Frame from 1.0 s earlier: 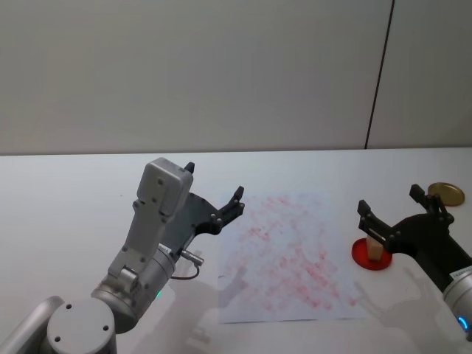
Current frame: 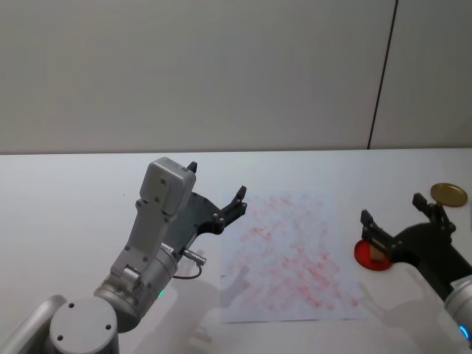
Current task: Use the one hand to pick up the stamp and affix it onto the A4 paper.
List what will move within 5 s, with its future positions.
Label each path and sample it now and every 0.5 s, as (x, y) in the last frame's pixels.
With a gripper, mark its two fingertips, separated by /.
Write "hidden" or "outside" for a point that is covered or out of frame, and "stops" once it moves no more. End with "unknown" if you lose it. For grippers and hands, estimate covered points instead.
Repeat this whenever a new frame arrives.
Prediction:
wooden stamp: (376, 244) (376, 244) (376, 244) (376, 244) (376, 244) (376, 244) (376, 244) (376, 244) (376, 243) (377, 239) (374, 234)
robot's right gripper: (362, 219)/(411, 202) (369, 237)/(414, 219) (369, 215)/(410, 198) (359, 206)/(398, 188) (358, 213)/(396, 195) (358, 223)/(394, 203) (354, 236)/(389, 215) (356, 240)/(391, 220) (352, 246)/(384, 228) (363, 240)/(380, 230) (371, 236)/(379, 231)

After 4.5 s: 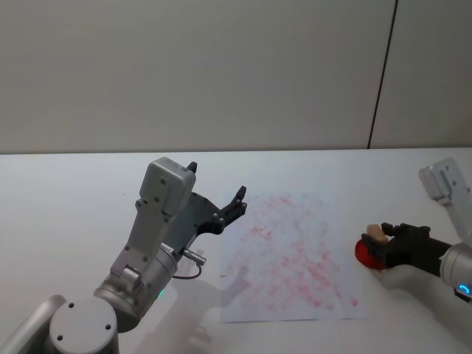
wooden stamp: (377, 239) (374, 234) (371, 229) (357, 238) (340, 251) (323, 264) (319, 266) (334, 240) (360, 224) (370, 234) (381, 244)
robot's right gripper: (363, 240)/(380, 230) (371, 236)/(379, 231) (364, 226)/(372, 221) (338, 220)/(345, 214) (315, 246)/(322, 239) (310, 264)/(316, 256) (310, 266)/(316, 258) (323, 238)/(330, 231) (349, 220)/(356, 214) (362, 234)/(369, 228) (370, 244)/(377, 238)

